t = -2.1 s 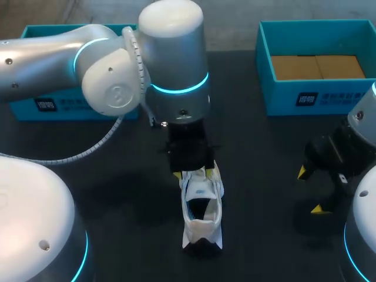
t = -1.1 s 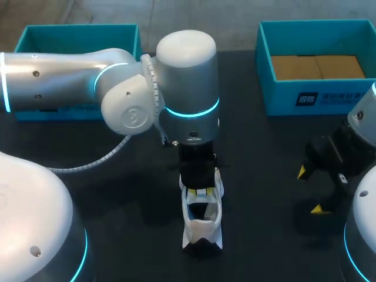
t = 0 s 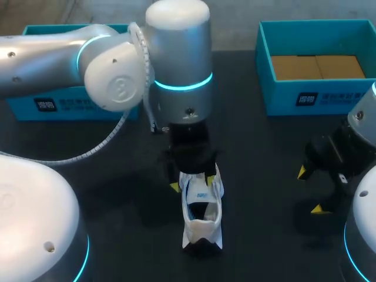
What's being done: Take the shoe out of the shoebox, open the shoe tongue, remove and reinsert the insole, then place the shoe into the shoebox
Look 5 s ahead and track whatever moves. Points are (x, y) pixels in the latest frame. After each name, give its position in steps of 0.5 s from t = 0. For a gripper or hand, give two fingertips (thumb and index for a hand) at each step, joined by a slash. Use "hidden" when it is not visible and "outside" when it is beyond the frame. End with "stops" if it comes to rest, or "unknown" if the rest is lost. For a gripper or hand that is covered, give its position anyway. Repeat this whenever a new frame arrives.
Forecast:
beige and white sneaker: (201, 203) (201, 203) (201, 203) (201, 203) (201, 203) (201, 203) (201, 203) (201, 203) (204, 199) (193, 182) (173, 154)
robot's left gripper: (205, 183)/(179, 189) (205, 184)/(171, 196) (210, 200)/(184, 222) (203, 221)/(194, 255) (200, 214)/(194, 249) (199, 208)/(191, 240) (203, 215)/(196, 246) (204, 235)/(202, 248) (204, 239)/(203, 244) (186, 226)/(185, 230) (162, 198)/(161, 202)

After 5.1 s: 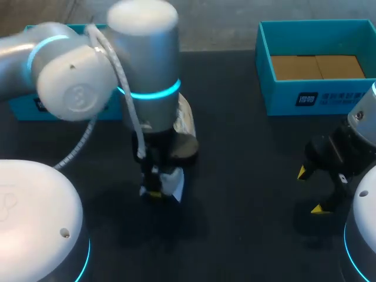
beige and white sneaker: (169, 148) (129, 102) (115, 97) (82, 64) (58, 41) (34, 18) (26, 14) (17, 6) (24, 4) (34, 6) (42, 7)
hand on the right: outside outside outside outside outside outside outside outside outside (331, 16)/(337, 22) (283, 17)/(288, 24)
robot's left gripper: (157, 189)/(155, 193) (122, 140)/(121, 144) (106, 137)/(105, 140) (57, 85)/(56, 88) (30, 55)/(29, 57) (15, 32)/(14, 34) (14, 27)/(12, 29) outside outside outside outside

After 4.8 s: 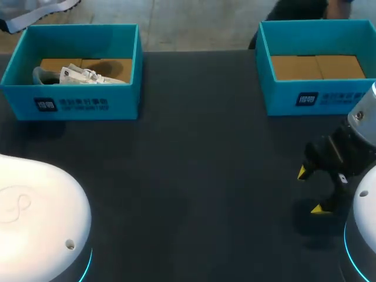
beige and white sneaker: (38, 6) (49, 9) (55, 12) (60, 18) (71, 29) (77, 41) (85, 51) (89, 57) stops
hand on the left: outside outside outside outside (96, 10)/(91, 15) (106, 12)/(105, 20) (98, 15)/(98, 22) (103, 14)/(102, 22) (106, 15)/(105, 22) (109, 16)/(108, 23) (110, 16)/(109, 23)
hand on the right: (325, 17)/(331, 23) (219, 17)/(222, 26) (200, 15)/(203, 22) (178, 15)/(184, 20) (181, 23)/(184, 31) (188, 36)/(190, 43) (186, 37)/(190, 43) (185, 41)/(188, 48) (189, 41)/(192, 48) (192, 42)/(195, 49) (194, 43)/(196, 49)
robot's left gripper: outside outside (3, 4)/outside (11, 8)/(7, 8) (26, 22)/(22, 21) (31, 35)/(27, 34) (41, 44)/(37, 43) (47, 51)/(44, 50) (50, 53)/(40, 51) (56, 46)/(30, 42) (51, 32)/(23, 30)

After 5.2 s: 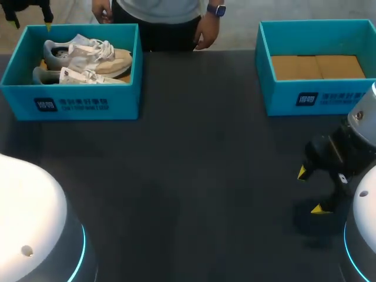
hand on the left: (110, 16)/(109, 23) (109, 16)/(108, 23) (110, 16)/(109, 23) (110, 16)/(110, 23) (110, 16)/(109, 23) (109, 15)/(109, 23) (103, 13)/(103, 21) (86, 11)/(87, 19) (70, 10)/(71, 17) (65, 12)/(66, 19) (63, 14)/(64, 21)
hand on the right: (195, 43)/(197, 49) (180, 28)/(185, 37) outside outside outside outside outside outside outside outside outside
robot's left gripper: (46, 28)/(18, 27) (36, 34)/(7, 33) (34, 52)/(4, 51) (33, 56)/(4, 54) (40, 68)/(12, 66) (48, 76)/(21, 74) (51, 82)/(29, 80) (49, 87)/(31, 86) (48, 91)/(35, 89) (43, 89)/(37, 88) (39, 81)/(34, 81)

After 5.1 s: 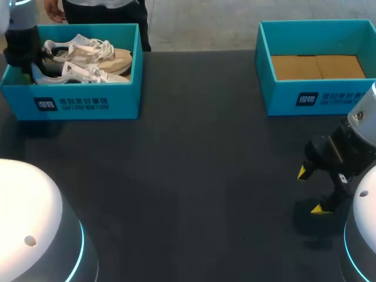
white sneaker with black logo: (82, 80) (79, 70) (72, 63) (62, 55) (59, 50) (59, 46) (72, 71) (88, 103) (108, 135) (143, 168) (168, 185)
hand on the left: (63, 15)/(63, 22) (61, 13)/(61, 19) (58, 11)/(56, 18) outside outside outside outside outside outside outside (77, 5)/(73, 12)
hand on the right: outside outside outside outside outside outside outside outside (155, 35)/(160, 40) (147, 55)/(151, 63) (149, 59)/(154, 67)
robot's left gripper: (39, 80)/(33, 79) (34, 72)/(29, 71) (26, 64)/(21, 63) (13, 54)/(8, 53) (3, 39)/outside (2, 41)/outside (12, 71)/(5, 70) (18, 98)/(11, 97) (45, 129)/(38, 128) (81, 164)/(74, 163) (109, 180)/(102, 179)

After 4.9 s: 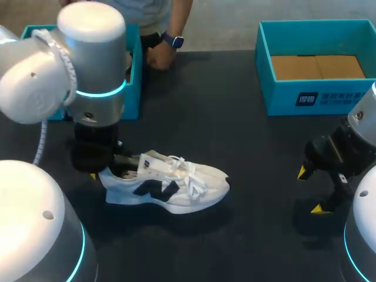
white sneaker with black logo: (164, 183) (184, 193) (196, 193) (198, 197) (201, 200) stops
hand on the left: (75, 3)/(70, 9) (86, 15)/(85, 23) (81, 15)/(81, 23) (55, 10)/(54, 17) (29, 5)/(28, 12) (49, 8)/(49, 15) (124, 4)/(120, 11) (108, 22)/(100, 29) (45, 22)/(40, 28) (101, 23)/(95, 29) (95, 10)/(91, 19)
hand on the right: (147, 59)/(153, 66) (154, 62)/(160, 70) (160, 45)/(166, 50) (130, 28)/(135, 33) (99, 11)/(105, 16) (143, 2)/(148, 4) outside (172, 4)/(179, 6) (177, 21)/(178, 27) (133, 1)/(138, 4) outside
robot's left gripper: (104, 177)/(97, 176) (125, 189)/(119, 188) (139, 191)/(133, 191) (145, 197)/(139, 197) (165, 196)/(140, 193) (158, 181)/(123, 184) (131, 160)/(94, 175) (121, 158)/(87, 178) (107, 149)/(83, 178) (115, 155)/(102, 185) (110, 159)/(107, 186)

